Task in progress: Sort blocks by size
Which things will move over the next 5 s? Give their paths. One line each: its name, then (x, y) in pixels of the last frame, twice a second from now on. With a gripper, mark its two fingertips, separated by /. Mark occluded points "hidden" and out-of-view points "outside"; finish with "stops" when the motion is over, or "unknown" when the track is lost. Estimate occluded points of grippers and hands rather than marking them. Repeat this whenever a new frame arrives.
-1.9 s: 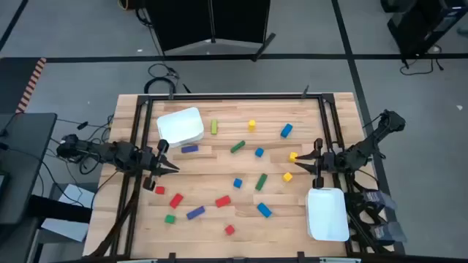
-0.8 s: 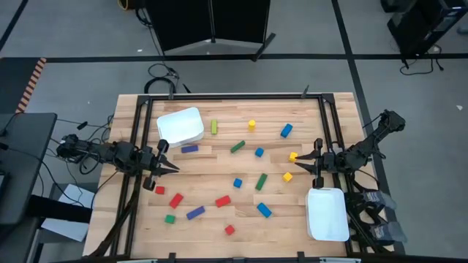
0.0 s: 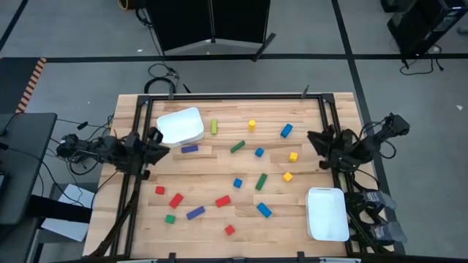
yellow cube: (293, 156) hidden hidden (293, 156) hidden hidden (302, 182) (323, 205) hidden hidden hidden
robot's left gripper: (171, 149)/(170, 152) (185, 144)/(186, 146) (188, 145)/(189, 148) (188, 145)/(188, 148) (188, 146)/(189, 149) (188, 146)/(189, 149) (195, 151)/(196, 156) (213, 165)/(213, 172) (235, 178)/(233, 189) (229, 179)/(228, 191) (220, 193)/(221, 206)
robot's right gripper: (305, 137)/(306, 133) (292, 155)/(294, 153) (292, 159)/(295, 151) (289, 162)/(295, 147) (290, 163)/(294, 153) (290, 158)/(292, 152) (305, 194)/(307, 188) (322, 212)/(327, 201) (313, 218)/(318, 203) (301, 217)/(304, 201) (292, 208)/(295, 192)

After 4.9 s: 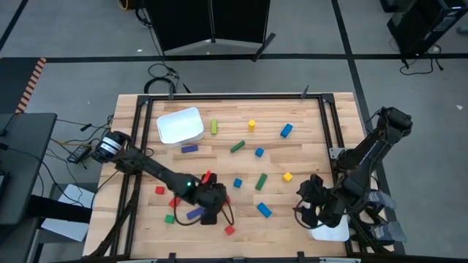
long red block: (223, 201) hidden hidden (212, 157) hidden (187, 134) stops
robot's left gripper: (220, 194)/(220, 207) (221, 195)/(223, 209) (220, 194)/(221, 200) (219, 176)/(221, 183) (188, 134)/(192, 139) (181, 129)/(186, 132) (182, 128)/(192, 138) (193, 150)/(198, 161) (198, 160)/(202, 171) (198, 164)/(201, 175) (197, 167)/(201, 177)
robot's right gripper: (293, 209)/(297, 194) (288, 208)/(292, 193) (281, 200)/(287, 187) (277, 195)/(282, 182) (264, 189)/(268, 176) (254, 184)/(258, 171) (250, 174)/(253, 160) (256, 181)/(254, 168) (265, 189)/(259, 176) (264, 189)/(258, 179) (260, 182)/(257, 178)

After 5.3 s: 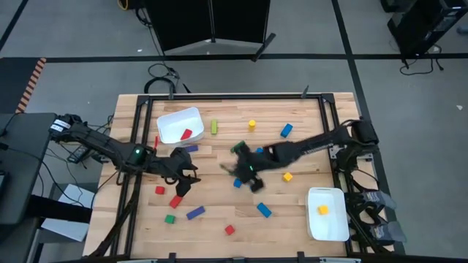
long dark green block: hidden (193, 133) (186, 127) (180, 130) (175, 132) stops
green cube: (170, 219) (170, 219) (170, 219) (170, 219) (170, 219) (170, 219) hidden hidden hidden (249, 196) (289, 194)
robot's left gripper: (198, 168)/(201, 179) (192, 146)/(191, 159) (188, 143)/(187, 156) (193, 157)/(192, 170) (178, 206)/(175, 219) (169, 210)/(167, 227) (172, 212)/(170, 228) (172, 217)/(171, 224) (194, 213)/(193, 220) (255, 188)/(254, 196) (297, 192)/(296, 200)
robot's right gripper: (234, 171)/(232, 166) (192, 134)/(193, 129) (184, 125)/(187, 114) (218, 127)/(222, 116) (245, 152)/(248, 139) (247, 161)/(250, 148) (247, 162)/(250, 149) (248, 163)/(252, 149) (250, 177)/(252, 163) (276, 182)/(280, 166) (295, 177)/(299, 160)

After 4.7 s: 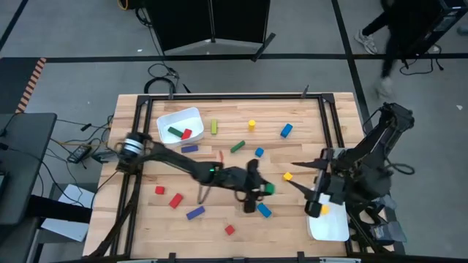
green cube: (269, 188) (303, 197) hidden hidden hidden hidden (311, 190) (312, 194) (311, 196) (314, 208) (317, 211)
robot's left gripper: (273, 186)/(273, 194) (306, 196)/(306, 203) (317, 195)/(316, 202) (320, 188)/(319, 196) (317, 198)/(316, 205) (315, 193)/(315, 201) (314, 185)/(315, 192) (316, 194)/(315, 201) stops
robot's right gripper: (288, 180)/(292, 163) (296, 176)/(300, 159) (296, 174)/(301, 157) (296, 172)/(301, 155) (294, 170)/(299, 153) (294, 170)/(299, 153) (294, 170)/(299, 153) (294, 170)/(299, 153) (294, 169)/(299, 152) (294, 169)/(299, 152) (285, 176)/(290, 160)

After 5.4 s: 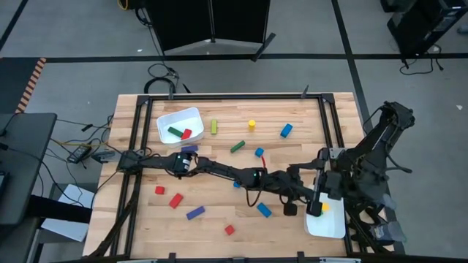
long blue block: (264, 210) (264, 210) hidden hidden hidden (244, 191) (208, 143) (194, 127) stops
robot's left gripper: (311, 193)/(311, 193) (270, 168)/(270, 169) (220, 153)/(220, 153) (212, 154)/(212, 155) (210, 158)/(210, 159) (205, 156)/(205, 156) (189, 150)/(189, 151) (183, 148)/(183, 149) (190, 154)/(190, 155) (199, 183)/(200, 191) (197, 203)/(198, 212)
robot's right gripper: (286, 182)/(289, 165) (282, 183)/(285, 167) (251, 205)/(253, 193) (259, 215)/(265, 200) (262, 214)/(265, 206) (251, 201)/(253, 194) (200, 146)/(202, 140) (189, 123)/(191, 118) (213, 119)/(219, 107) (250, 142)/(255, 129) (254, 153)/(260, 139)

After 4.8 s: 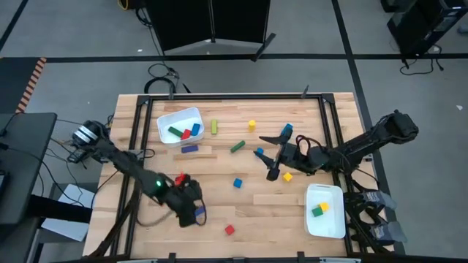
long purple block: (195, 213) hidden hidden hidden (181, 123) (183, 123) stops
blue cube: (259, 152) (259, 152) (259, 152) (259, 152) (259, 152) (259, 152) (259, 152) (258, 154) (261, 157) (282, 172) (307, 189)
robot's left gripper: (198, 199)/(199, 207) (198, 208)/(200, 216) (199, 209)/(200, 213) (204, 165)/(206, 170) (185, 126)/(189, 129) (186, 118)/(196, 125) (206, 130)/(211, 142) (218, 158)/(219, 172) (232, 175)/(232, 189) (237, 177)/(237, 191) (234, 178)/(232, 191)
robot's right gripper: (254, 150)/(259, 137) (255, 155)/(260, 140) (255, 155)/(260, 140) (254, 152)/(259, 138) (253, 150)/(259, 137) (254, 156)/(260, 144) (257, 156)/(263, 146) (256, 157)/(261, 148) (256, 157)/(258, 151) (300, 199)/(300, 193) (323, 210)/(327, 197)

